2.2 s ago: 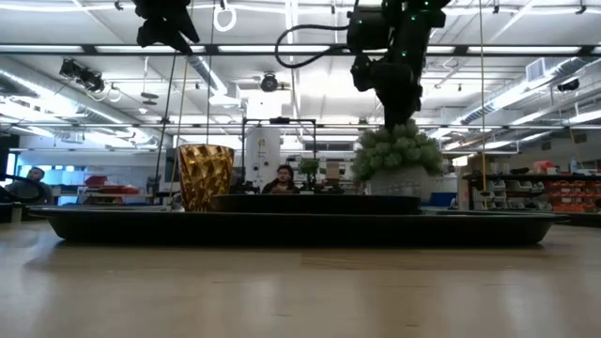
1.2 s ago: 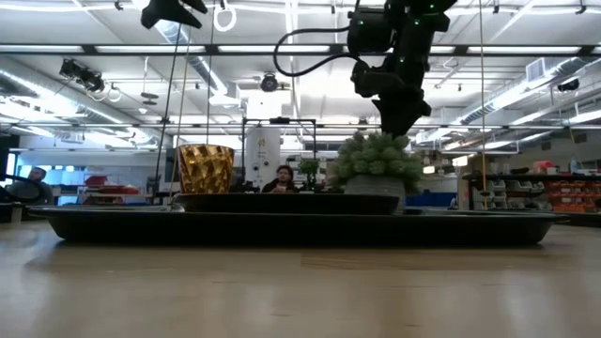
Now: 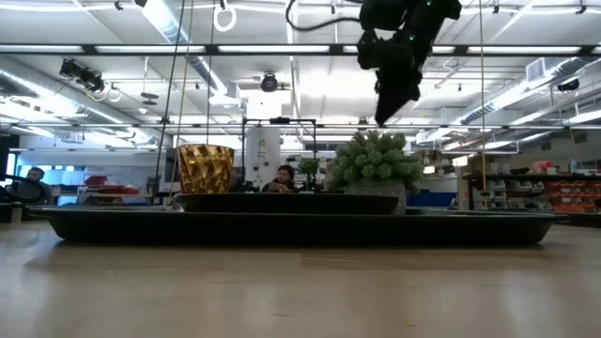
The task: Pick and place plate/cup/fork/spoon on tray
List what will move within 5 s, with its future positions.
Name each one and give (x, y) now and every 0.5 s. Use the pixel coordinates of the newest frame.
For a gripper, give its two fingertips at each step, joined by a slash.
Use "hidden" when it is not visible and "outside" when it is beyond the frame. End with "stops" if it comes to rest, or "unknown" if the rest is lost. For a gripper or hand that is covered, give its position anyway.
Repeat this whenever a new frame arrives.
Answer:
robot's left gripper: outside outside outside outside outside outside outside outside outside (149, 6)/(147, 4) (150, 6)/(148, 4)
robot's right gripper: (378, 122)/(380, 124) (351, 72)/(351, 75) outside outside outside (431, 1)/(429, 3) outside outside outside outside outside

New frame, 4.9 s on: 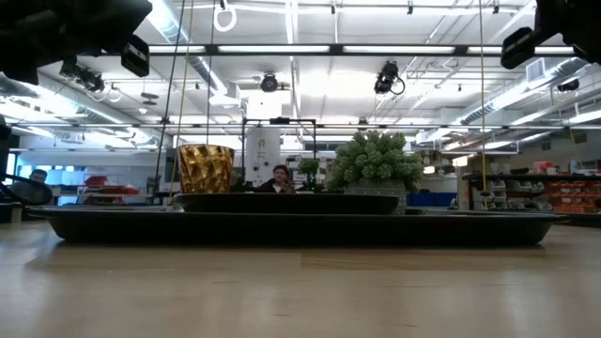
small green plant in white pot: (376, 175) (376, 175) (376, 175) (376, 175) (376, 175) (376, 175) (376, 175) (377, 175) (397, 173) (442, 173) (477, 184)
robot's left gripper: (150, 7)/(148, 5) (153, 16)/(151, 14) (153, 16)/(151, 14) outside outside (168, 4)/(167, 1) (168, 3)/(167, 0) (169, 5)/(168, 2) (170, 8)/(169, 5) outside outside
robot's right gripper: outside outside (494, 8)/(492, 11) outside/(495, 1) (469, 24)/(468, 26) (405, 40)/(404, 43) (373, 116)/(370, 117) (370, 159)/(367, 157) (380, 133)/(380, 133) (429, 154)/(430, 154) (468, 169)/(469, 169)

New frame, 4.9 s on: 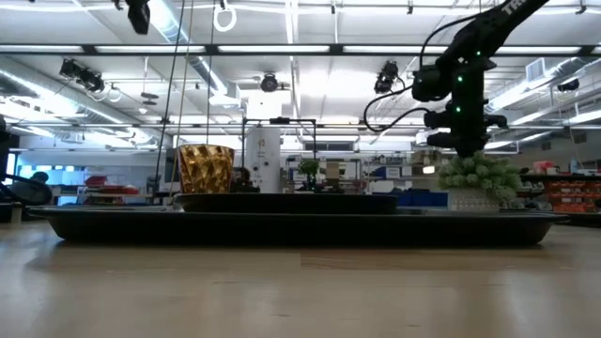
robot's left gripper: outside outside outside outside outside (158, 1)/outside (162, 51)/(161, 48) (161, 103)/(160, 101) stops
robot's right gripper: (467, 169)/(468, 169) (459, 161)/(467, 159) (431, 19)/(430, 33) (449, 37)/(446, 45) (470, 7)/(465, 15) (487, 21)/(481, 28) (484, 35)/(478, 42) (477, 56)/(472, 61) (466, 95)/(463, 98) stops

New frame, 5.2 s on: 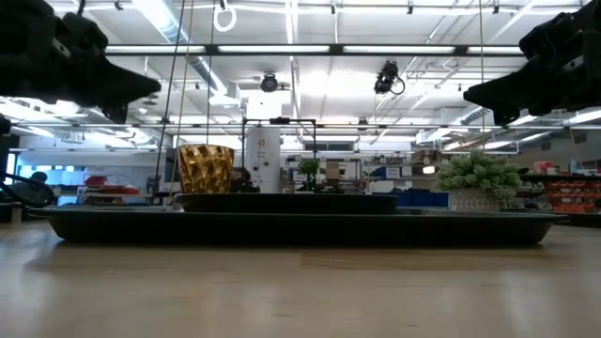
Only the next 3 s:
robot's left gripper: (160, 91)/(158, 89) (143, 63)/(139, 60) (130, 63)/(125, 60) (147, 72)/(145, 71) (150, 68)/(148, 66) stops

